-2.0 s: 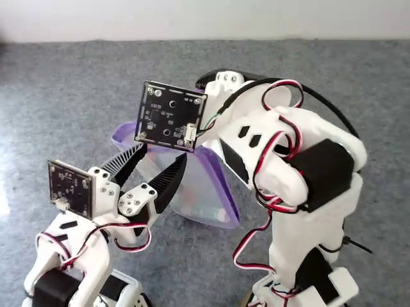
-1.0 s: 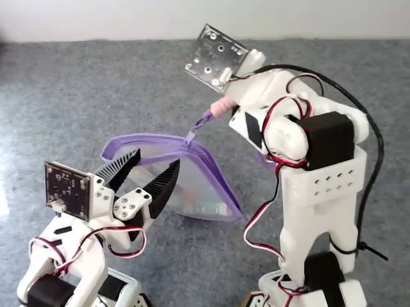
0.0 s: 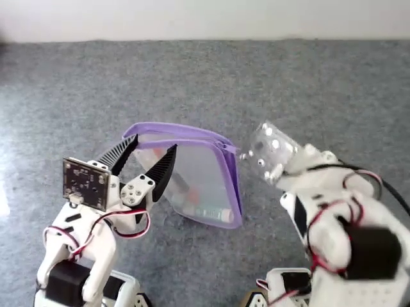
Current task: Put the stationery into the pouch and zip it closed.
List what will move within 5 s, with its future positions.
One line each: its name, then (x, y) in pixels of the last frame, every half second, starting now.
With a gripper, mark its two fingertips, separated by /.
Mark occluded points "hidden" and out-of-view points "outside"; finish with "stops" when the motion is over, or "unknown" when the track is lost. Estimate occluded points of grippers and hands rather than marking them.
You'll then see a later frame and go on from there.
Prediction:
translucent purple zipper pouch: (189, 173) (192, 177) (214, 179) (213, 181) (209, 183) (201, 184) (195, 183) (189, 182) (183, 182) (175, 182) (166, 177)
left gripper: (138, 134)/(177, 145) (143, 138)/(182, 150) (134, 146)/(179, 161) (138, 146)/(181, 159) (148, 135)/(179, 141) (156, 146)/(185, 155) (162, 158)/(199, 173) (168, 171)/(213, 191) (166, 177)/(216, 199) (155, 179)/(201, 199) (151, 186)/(178, 199)
right gripper: (286, 163)/(290, 158) (301, 173)/(304, 167) (302, 173)/(305, 167) (296, 175)/(300, 168) (272, 170)/(276, 159) (243, 154)/(246, 141) (231, 147)/(235, 136) (220, 140)/(223, 132) (213, 143)/(216, 137) (212, 155)/(216, 149) (216, 151)/(220, 145)

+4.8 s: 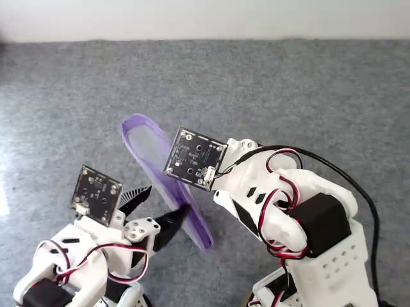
translucent purple zipper pouch: (168, 180) (163, 173) (170, 182) (165, 187) (174, 183) (161, 177) (156, 174) (156, 175) (154, 179) (151, 183) (150, 184)
left gripper: (152, 185)/(190, 205) (151, 187)/(161, 189) (131, 175)/(184, 201) (146, 181)/(202, 211) (140, 180)/(195, 200) (137, 182)/(162, 189) (138, 171)/(155, 174) (141, 162)/(156, 166) (141, 161)/(156, 165) (139, 162)/(156, 166) (139, 162)/(160, 167)
right gripper: (213, 154)/(217, 148) (221, 146)/(225, 140) (213, 145)/(217, 139) (192, 144)/(196, 138) (204, 143)/(208, 137) (206, 146)/(210, 141) (207, 146)/(211, 140) (202, 149)/(206, 144) (204, 142)/(208, 136) (208, 131)/(212, 125) (211, 123)/(215, 117)

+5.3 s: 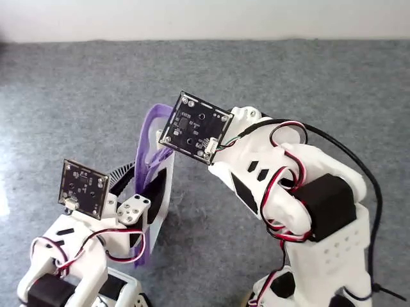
translucent purple zipper pouch: (151, 182) (147, 189) (143, 192) stops
left gripper: (141, 161)/(166, 168) (134, 169)/(147, 169) (131, 180)/(141, 182) (127, 187)/(137, 189) stops
right gripper: (213, 121)/(217, 115) (198, 104)/(202, 98) (181, 84)/(184, 79) (231, 45)/(236, 41) (216, 90)/(240, 74) (179, 143)/(204, 119) (148, 178)/(171, 149) (142, 184)/(166, 154) (143, 171)/(152, 159) (149, 149)/(154, 144) (169, 117)/(173, 112)

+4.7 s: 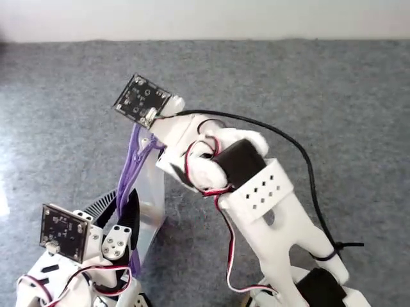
translucent purple zipper pouch: (142, 192) (143, 190) (142, 190) (141, 189) (144, 184) (173, 160) (174, 144) stops
left gripper: (126, 187)/(135, 188) (127, 185)/(138, 187) (127, 179)/(151, 182) (127, 172)/(163, 177) (133, 149)/(174, 153) (173, 117)/(209, 122) (176, 104)/(212, 108) (155, 137)/(174, 139) (138, 166)/(143, 167) (137, 179)/(141, 179) (135, 191)/(139, 191)
right gripper: (158, 141)/(162, 136) (176, 100)/(181, 96) (196, 97)/(209, 87) (216, 94)/(237, 78) (266, 95)/(295, 81) (300, 111)/(331, 100) (297, 161)/(327, 153) (308, 181)/(332, 178) (315, 199)/(333, 200) (307, 207)/(318, 207) (299, 214)/(304, 214)

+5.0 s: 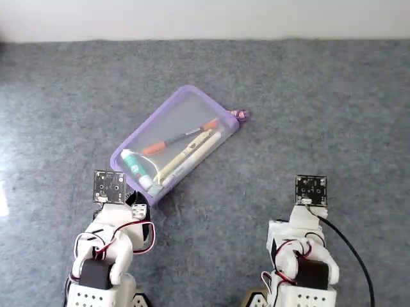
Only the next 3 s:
left gripper: (135, 191)/(139, 191) (132, 205)/(136, 205) (131, 208)/(136, 208) stops

